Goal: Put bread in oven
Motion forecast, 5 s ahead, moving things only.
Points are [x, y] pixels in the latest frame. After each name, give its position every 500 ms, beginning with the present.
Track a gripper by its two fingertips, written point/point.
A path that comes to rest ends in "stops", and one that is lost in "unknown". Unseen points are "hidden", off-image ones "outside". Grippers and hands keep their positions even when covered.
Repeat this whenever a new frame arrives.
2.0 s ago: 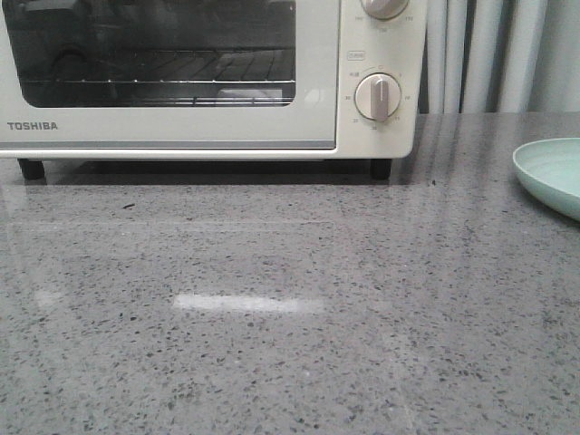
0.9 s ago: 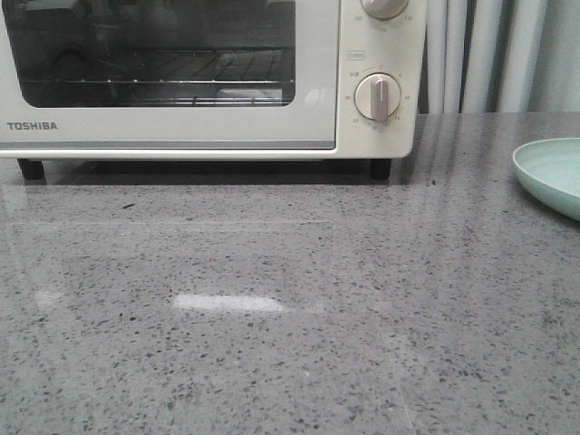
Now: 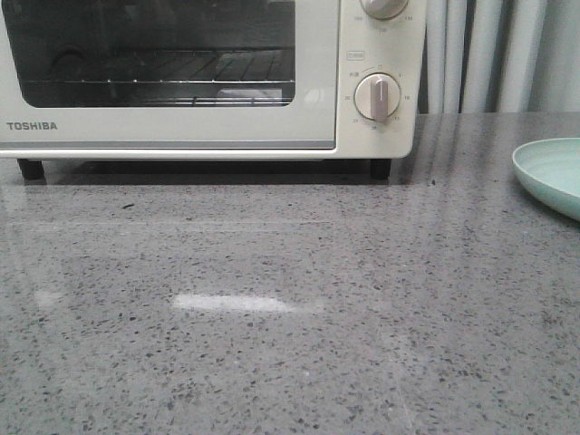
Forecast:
toaster oven glass door: [169, 73] [169, 73] [169, 73] [169, 73] [169, 73] [169, 73] [169, 73] [169, 74] [169, 101] [167, 154] [165, 198]

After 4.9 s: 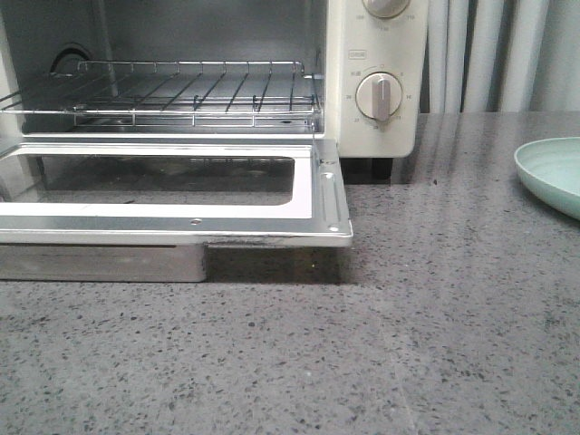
golden croissant: hidden hidden hidden hidden [576, 60] [540, 35] [373, 16] [198, 24] [154, 34] [185, 62] [196, 67]
robot gripper: outside outside outside outside outside outside outside outside [92, 13]/[165, 20] [123, 38]/[173, 47] [107, 22]/[150, 27]

